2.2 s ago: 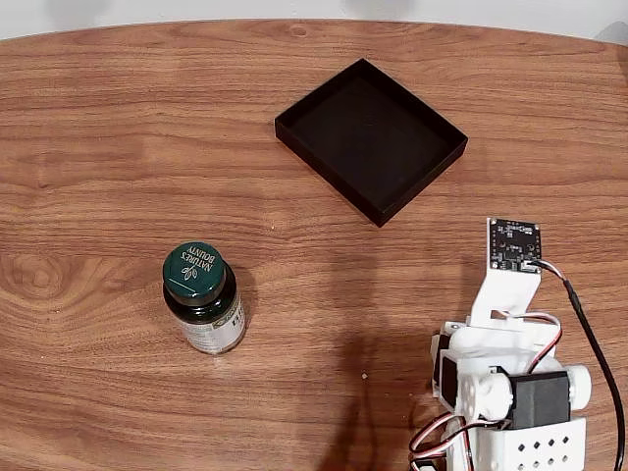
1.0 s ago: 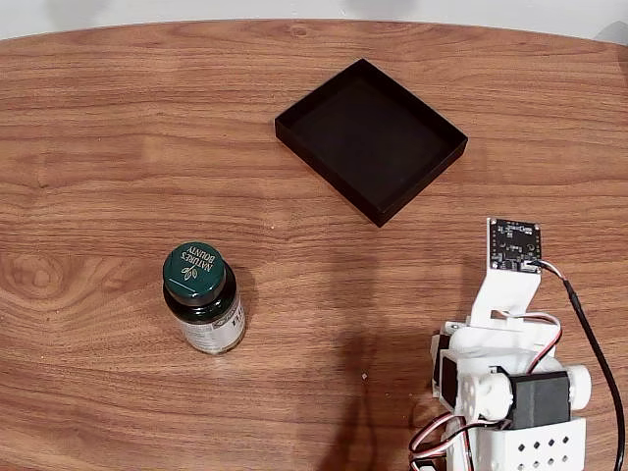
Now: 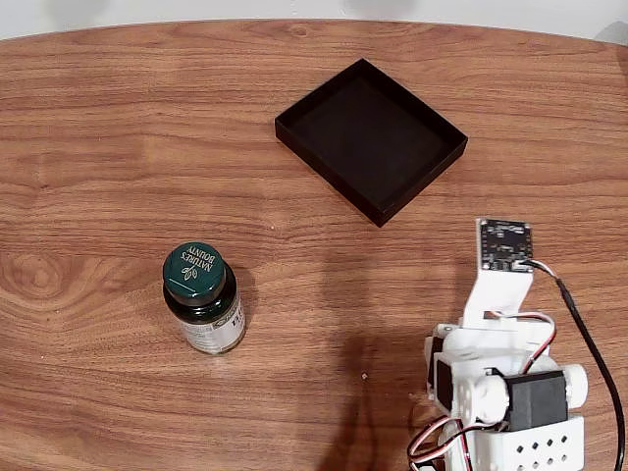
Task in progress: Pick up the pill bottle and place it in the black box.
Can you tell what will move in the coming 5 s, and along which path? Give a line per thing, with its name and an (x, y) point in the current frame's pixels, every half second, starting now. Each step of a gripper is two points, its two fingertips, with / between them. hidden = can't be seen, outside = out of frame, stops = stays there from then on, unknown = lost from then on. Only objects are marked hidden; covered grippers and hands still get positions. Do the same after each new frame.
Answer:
green pill bottle: (204, 298) (204, 298) (204, 298) (204, 298) (204, 298) (204, 298) (204, 298) (204, 298) (201, 293) (197, 288) (199, 280)
gripper: (513, 76)/(502, 77) (514, 77)/(492, 79) (491, 51)/(465, 53) (384, 52)/(340, 66) (259, 105)/(216, 134) (236, 125)/(132, 206) (290, 118)/(146, 213) (292, 146)/(147, 244) (267, 150)/(135, 243) (245, 146)/(120, 233) (264, 160)/(151, 229)

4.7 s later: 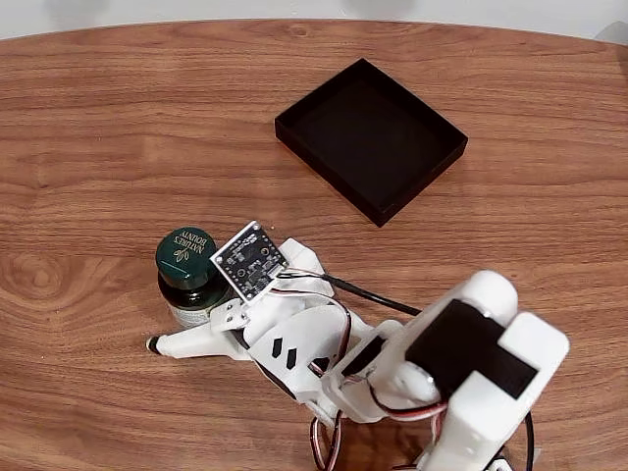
green pill bottle: (195, 283) (201, 279) (200, 278) (207, 258) (254, 208) (326, 135) (360, 98) (368, 102) (372, 96) (377, 84) (374, 80)
gripper: (247, 151)/(130, 230) (270, 161)/(168, 223) (276, 175)/(200, 223) (301, 179)/(225, 224) (379, 123)/(293, 152) (445, 50)/(369, 54) (472, 20)/(404, 16) (466, 20)/(401, 18) (458, 22)/(396, 21) outside outside

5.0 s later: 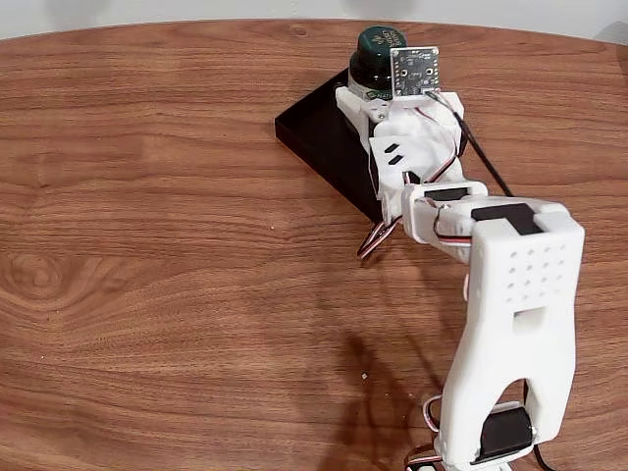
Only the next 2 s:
gripper: outside (456, 7)/(398, 5) (456, 7)/(398, 6) (446, 17)/(359, 20) (457, 16)/(356, 19)

